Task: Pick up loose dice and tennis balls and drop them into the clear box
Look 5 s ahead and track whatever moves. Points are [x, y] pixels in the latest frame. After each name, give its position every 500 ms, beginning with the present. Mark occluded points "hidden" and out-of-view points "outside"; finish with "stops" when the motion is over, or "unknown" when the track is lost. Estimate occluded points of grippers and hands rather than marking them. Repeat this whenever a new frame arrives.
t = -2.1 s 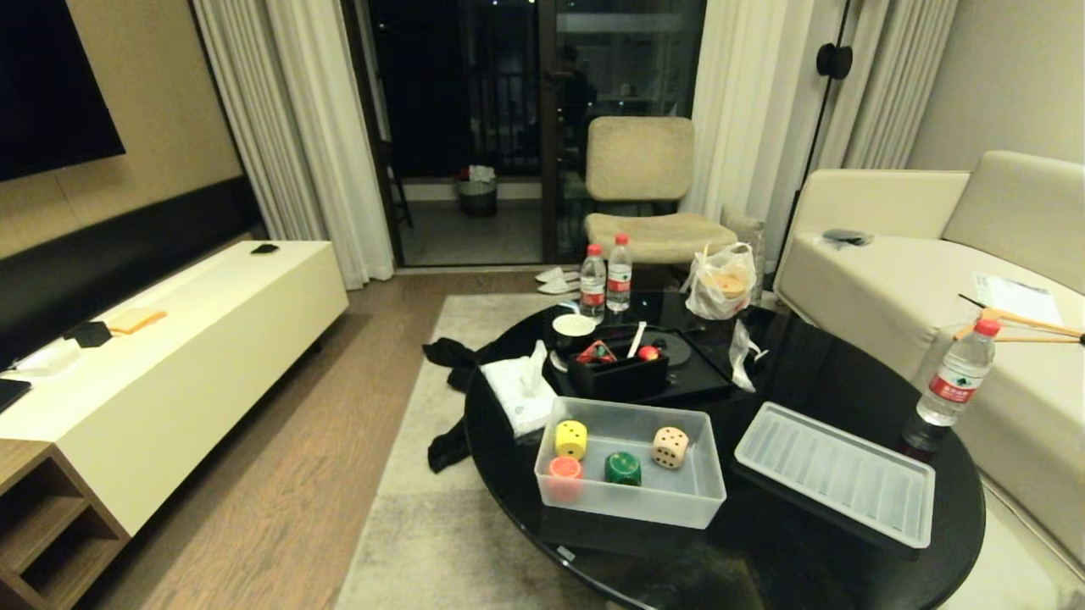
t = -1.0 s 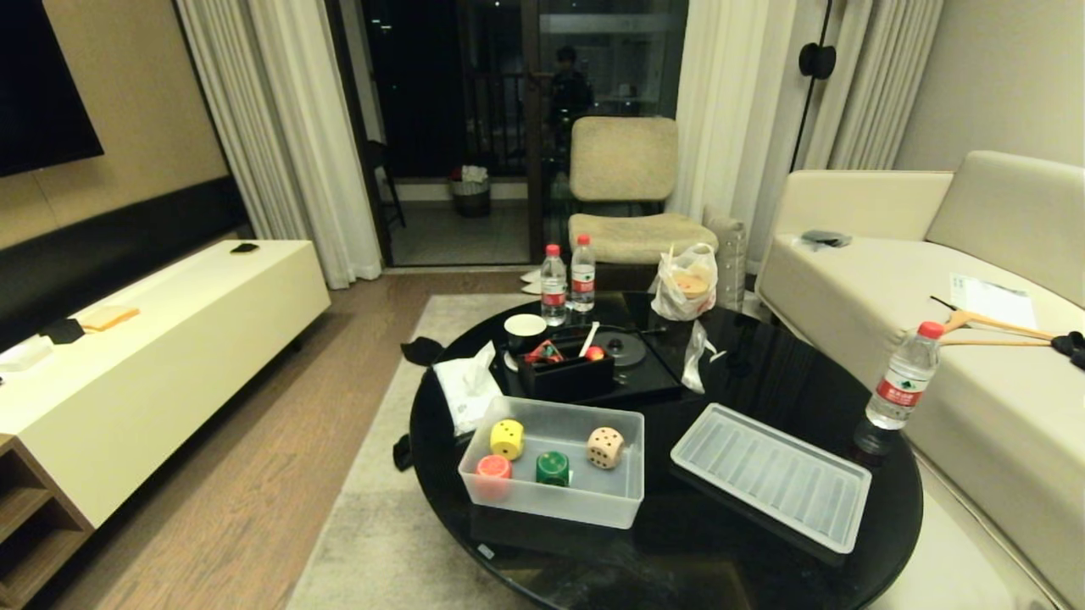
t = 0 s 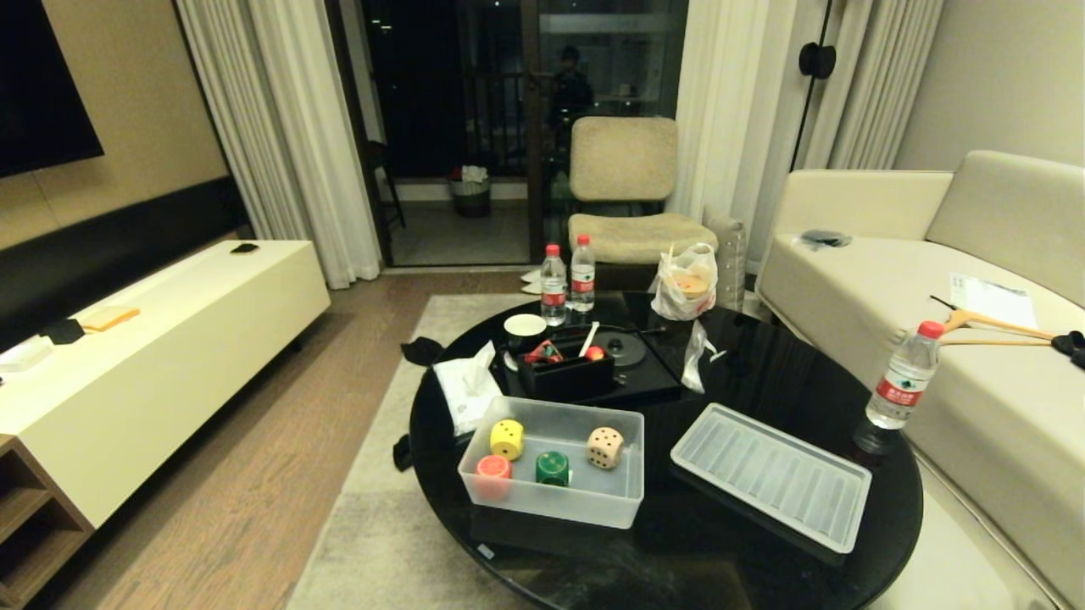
blue die: hidden hidden [17, 213] [326, 251] [473, 347] [509, 395] [519, 400] [527, 411] [534, 417] [536, 425] [534, 431]
robot's left gripper: outside outside [41, 228] [370, 239] [487, 326] [518, 370] [527, 369] [532, 382] [540, 388] [540, 397] [536, 402]

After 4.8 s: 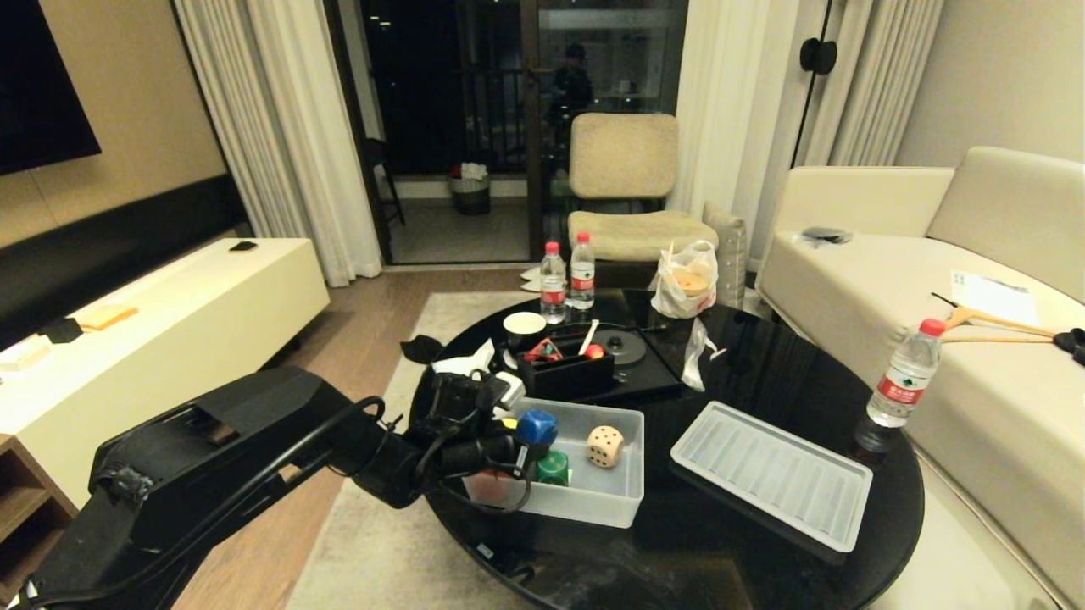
robot's left gripper: [540, 399] [535, 403] [537, 405] [538, 406] [539, 404] [533, 377] [480, 303] [265, 252] [165, 427] [160, 579] outside

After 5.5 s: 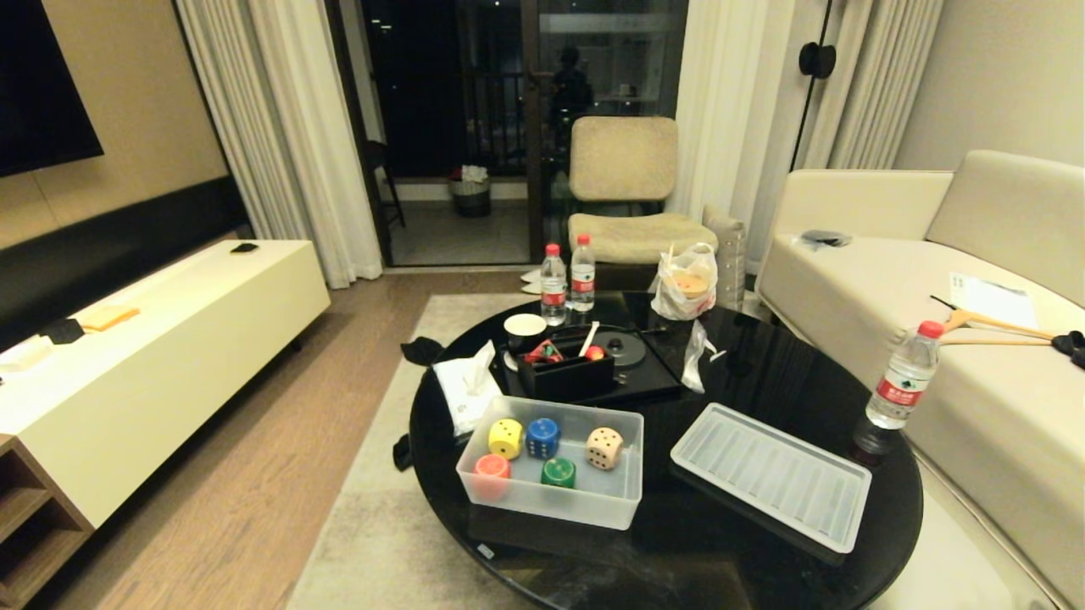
yellow tennis ball: hidden hidden hidden hidden hidden hidden [749, 211] [622, 296] [588, 357] [577, 398] [576, 416]
robot's right gripper: outside outside outside outside outside outside [785, 198] [643, 284] [605, 347] [593, 378] [595, 396]

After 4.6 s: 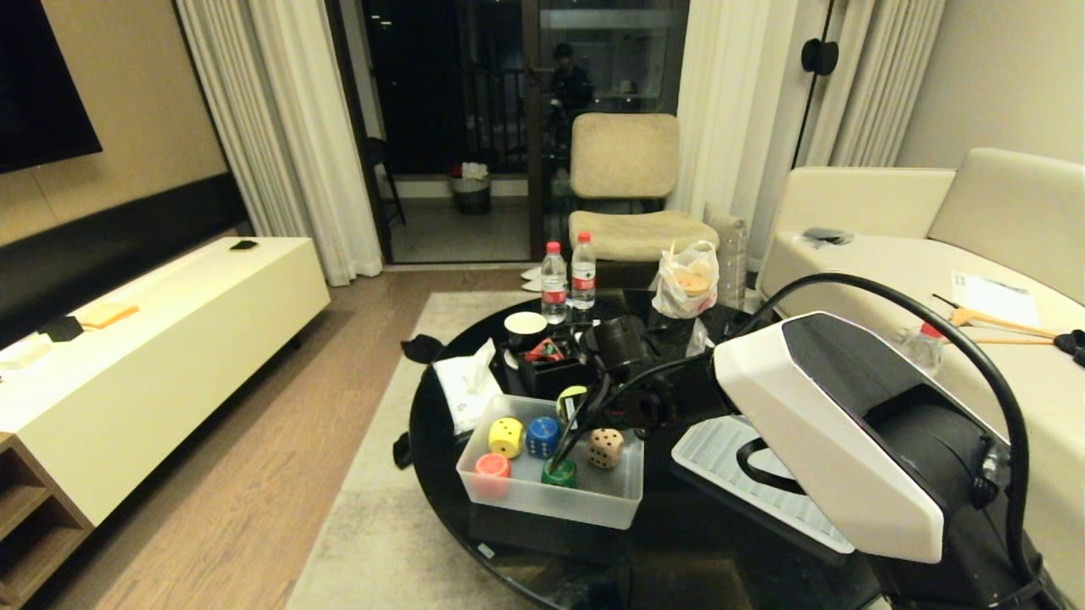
yellow tennis ball: [576, 405] [576, 419] [573, 423] [573, 436] [573, 442] stops
robot's right gripper: [594, 384] [594, 399] [587, 402] [589, 416] [588, 422] [589, 425] [589, 416] [592, 392] [613, 364] [655, 341] [765, 322]

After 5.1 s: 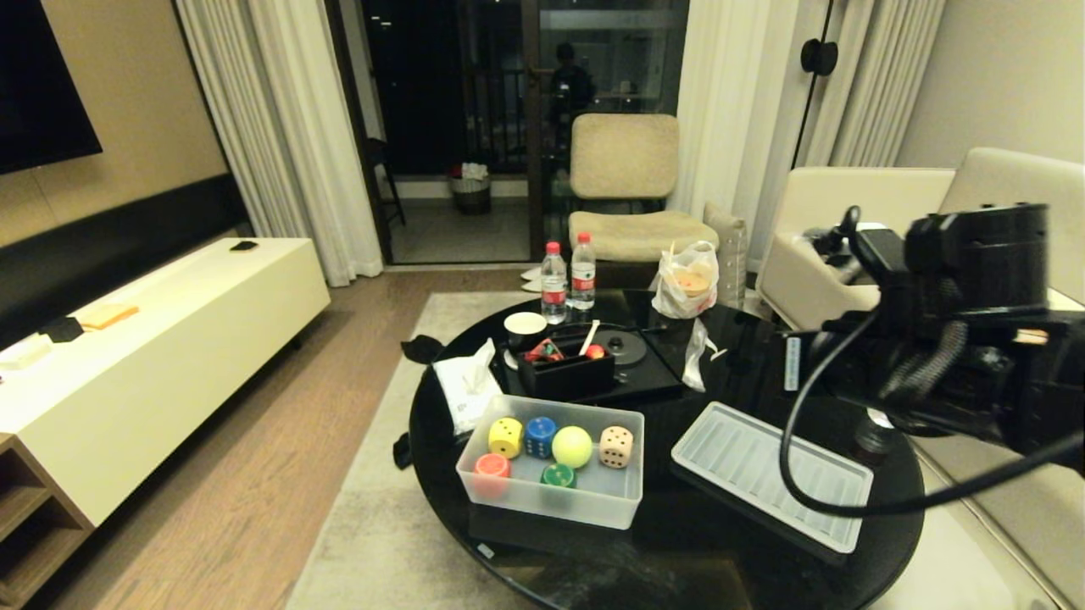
robot's right gripper: [807, 334] [1026, 472] outside outside outside outside outside outside outside outside outside

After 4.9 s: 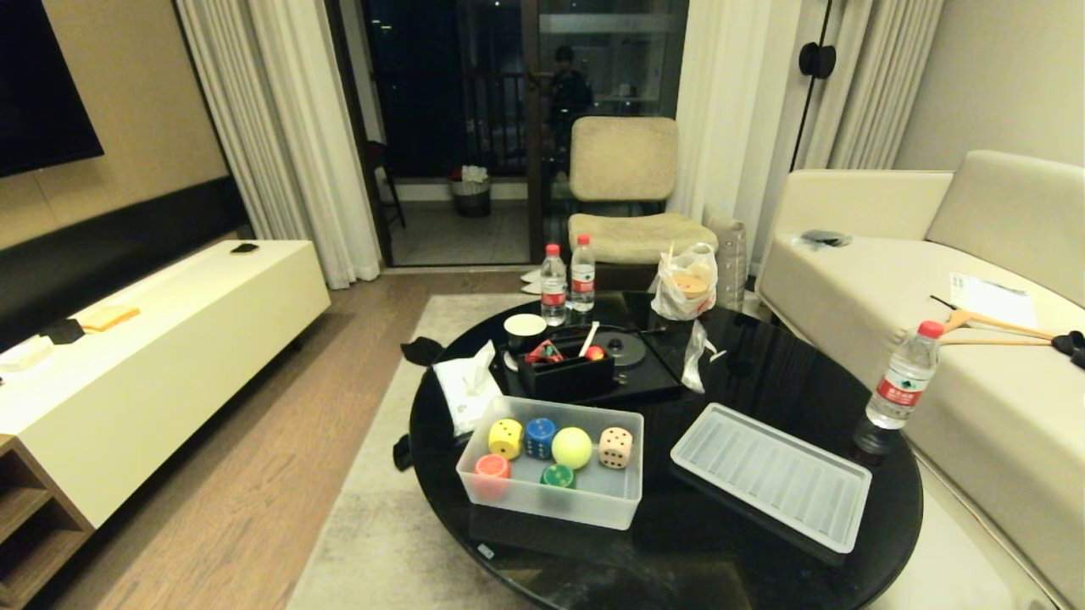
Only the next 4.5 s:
blue die: [541, 437] [541, 437] [541, 437] [541, 438] [550, 439] [602, 441] [655, 443] [713, 445] [770, 447] [824, 449]
yellow tennis ball: [571, 447] [571, 447] [571, 447] [572, 447] [581, 448] [636, 450] [691, 453] [749, 454] [809, 456] [863, 457]
beige die: [615, 447] [615, 447] [615, 447] [616, 447] [624, 448] [679, 449] [733, 451] [791, 454] [849, 456] [903, 456]
green die: [558, 483] [558, 483] [558, 483] [558, 484] [568, 485] [629, 487] [688, 490] [752, 493] [817, 496] [877, 498]

